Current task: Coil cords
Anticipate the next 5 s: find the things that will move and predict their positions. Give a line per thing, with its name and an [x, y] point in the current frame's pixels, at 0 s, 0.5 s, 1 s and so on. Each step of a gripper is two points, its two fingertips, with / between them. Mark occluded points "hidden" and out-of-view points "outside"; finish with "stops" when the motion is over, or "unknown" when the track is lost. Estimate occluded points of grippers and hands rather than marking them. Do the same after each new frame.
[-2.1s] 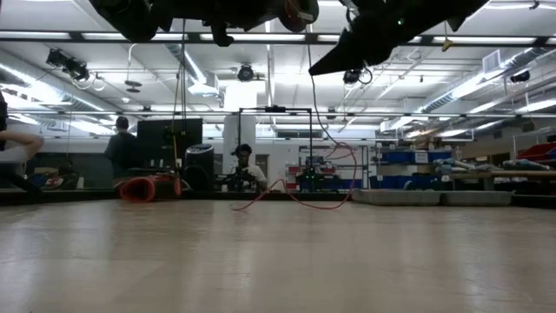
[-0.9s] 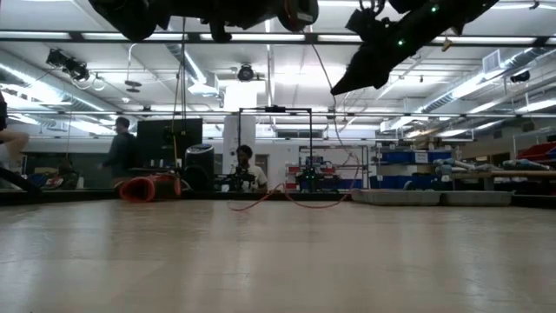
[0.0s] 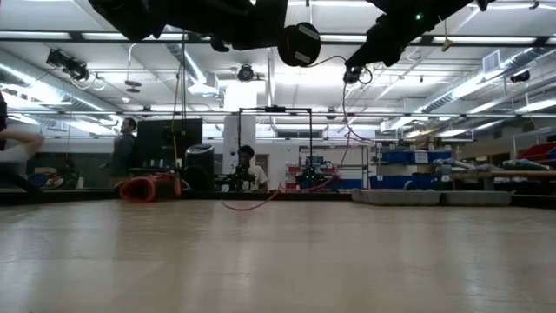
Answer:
black cord spool: [299, 44] [310, 41] [310, 47] [309, 53] [308, 59] [312, 50] [316, 41] [316, 41] [324, 28] [318, 44] [301, 77]
red cord: [328, 156] [330, 158] [329, 164] [327, 169] [326, 175] [328, 175] [330, 175] [330, 175] [328, 174] [330, 167] [332, 155]
robot's left gripper: [288, 40]/[288, 40] [299, 34]/[299, 34] [287, 72]/[287, 72] [288, 63]/[288, 63] [302, 47]/[302, 47] [304, 39]/[304, 39] [308, 29]/[308, 29] [307, 30]/[307, 30] [316, 16]/[316, 16] [312, 37]/[312, 37] [292, 68]/[293, 68]
robot's right gripper: [348, 63]/[348, 63] [350, 62]/[350, 62] [337, 36]/[337, 36] [328, 32]/[328, 32] [336, 75]/[335, 76] [348, 100]/[346, 103] [341, 129]/[337, 133] [334, 136]/[331, 139] [323, 138]/[323, 138] [342, 124]/[342, 124] [343, 69]/[343, 69]

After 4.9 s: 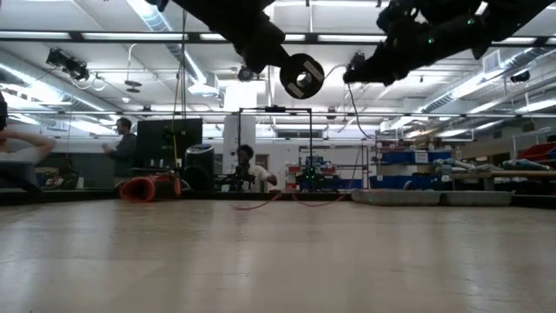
black cord spool: [301, 76] [299, 80] [306, 60] [315, 36] [317, 21] [317, 15] [317, 23] [313, 38] [299, 75] [303, 87] [309, 75]
red cord: [334, 158] [321, 142] [315, 146] [312, 150] [311, 143] [305, 146] [311, 150] [318, 150] [324, 134] [308, 128] [301, 135]
robot's left gripper: [294, 65]/[294, 65] [289, 73]/[289, 73] [295, 57]/[295, 57] [305, 34]/[305, 34] [306, 18]/[306, 18] [305, 10]/[305, 10] [308, 6]/[308, 6] [303, 35]/[303, 35] [289, 68]/[289, 68] [292, 85]/[292, 85] [299, 67]/[299, 67]
robot's right gripper: [345, 79]/[345, 79] [323, 40]/[323, 40] [290, 56]/[290, 56] [296, 71]/[296, 71] [313, 88]/[313, 88] [313, 96]/[313, 96] [317, 105]/[317, 105] [340, 96]/[341, 96] [341, 54]/[341, 54] [312, 43]/[312, 43] [296, 65]/[296, 65]

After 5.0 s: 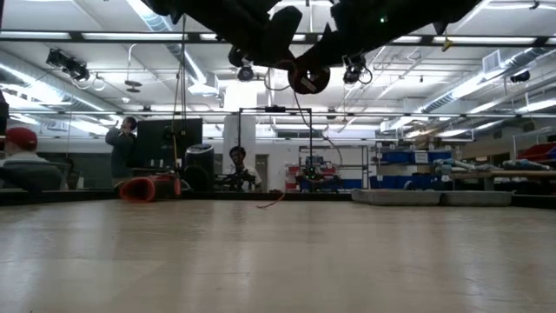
black cord spool: [309, 75] [316, 51] [318, 37] [318, 31] [318, 30] [318, 28] stops
red cord: [301, 135] [305, 128] [300, 110] [296, 102] [298, 103] [299, 104] [298, 103] [298, 103] [297, 103] [299, 105] [302, 107]
robot's left gripper: [299, 67]/[299, 67] [306, 44]/[306, 44] [306, 32]/[306, 32] [306, 31]/[306, 31] [306, 31]/[306, 31] [306, 25]/[306, 25] stops
robot's right gripper: [296, 65]/[296, 65] [301, 81]/[302, 81] [317, 92]/[318, 92] [317, 96]/[318, 97] [320, 87]/[318, 90] [319, 87]/[318, 90] [314, 110]/[313, 113] [312, 104]/[311, 107] [316, 110]/[314, 114] [321, 91]/[318, 98] [313, 96]/[311, 101]

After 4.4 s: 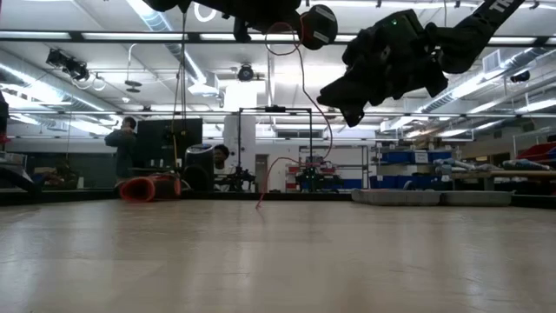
black cord spool: [317, 28] [317, 26] [317, 23] [319, 19] [326, 3] [313, 17] [298, 50] [289, 67] [287, 71] [285, 74] [288, 63]
red cord: [298, 104] [301, 107] [305, 109] [312, 112] [332, 118] [367, 96] [389, 84] [383, 80] [357, 79] [332, 79] [318, 83]
robot's left gripper: [306, 25]/[306, 25] [306, 24]/[306, 24] [306, 21]/[306, 21] [306, 21]/[306, 21] outside [300, 13]/[300, 13] [288, 44]/[288, 44] [279, 66]/[279, 66] [271, 79]/[271, 79] [272, 82]/[272, 82] [280, 60]/[280, 60]
robot's right gripper: [322, 93]/[320, 100] [317, 97]/[314, 102] [309, 101]/[308, 105] [322, 138]/[322, 138] [351, 149]/[351, 149] [387, 110]/[387, 110] [407, 76]/[407, 76] [413, 57]/[413, 57] [395, 14]/[395, 14] outside outside

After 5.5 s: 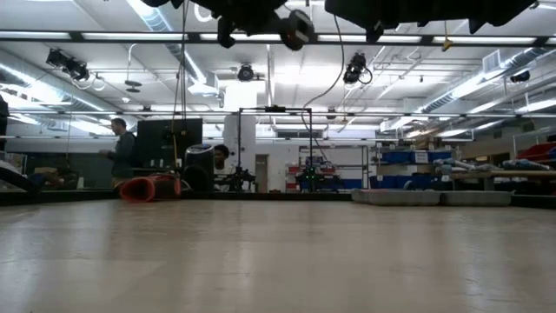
black cord spool: [296, 30] [303, 6] hidden [308, 39] [303, 75] [304, 88] [316, 60] [323, 34] [314, 49] [307, 57] [301, 52]
red cord: [321, 94] [338, 105] [361, 103] [368, 91] [351, 75] [331, 82] [318, 115] [331, 133] [343, 121] [332, 91] [311, 59]
robot's left gripper: [286, 31]/[286, 31] outside outside [293, 46]/[293, 46] [288, 72]/[288, 72] [293, 92]/[293, 92] [306, 56]/[306, 56] [314, 28]/[314, 28] [302, 53]/[302, 53] [297, 61]/[297, 60] [291, 47]/[291, 47]
robot's right gripper: [327, 7]/[327, 7] [328, 41]/[328, 41] [355, 99]/[355, 99] [379, 60]/[379, 60] [360, 25]/[360, 25] [323, 24]/[323, 24] [302, 54]/[302, 54] [317, 88]/[317, 88] [340, 64]/[340, 64] [319, 36]/[320, 36] [311, 16]/[316, 17]

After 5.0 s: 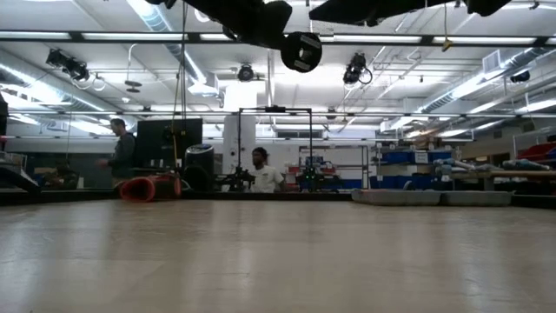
black cord spool: [301, 52] [305, 34] [306, 27] [306, 23] [306, 19] [303, 37] [302, 36] [301, 35] [302, 26] [308, 5] hidden
red cord: [311, 59] [306, 130] [321, 128] [322, 129] [322, 130] [334, 87] [308, 76] [282, 64] [267, 60] [271, 68] [283, 63]
robot's left gripper: [291, 47]/[291, 47] [294, 29]/[294, 29] [295, 21]/[295, 21] [295, 14]/[295, 14] [295, 15]/[295, 15] [293, 30]/[293, 30] [281, 50]/[281, 50] [281, 37]/[281, 37] [291, 22]/[291, 22] outside outside
robot's right gripper: [311, 16]/[316, 17] [326, 57]/[331, 57] [328, 106]/[331, 105] [326, 129]/[330, 128] [330, 130]/[330, 130] [350, 73]/[350, 73] [341, 9]/[341, 9] [300, 6]/[300, 6] [296, 18]/[296, 18] [295, 25]/[295, 25] [298, 32]/[298, 32]

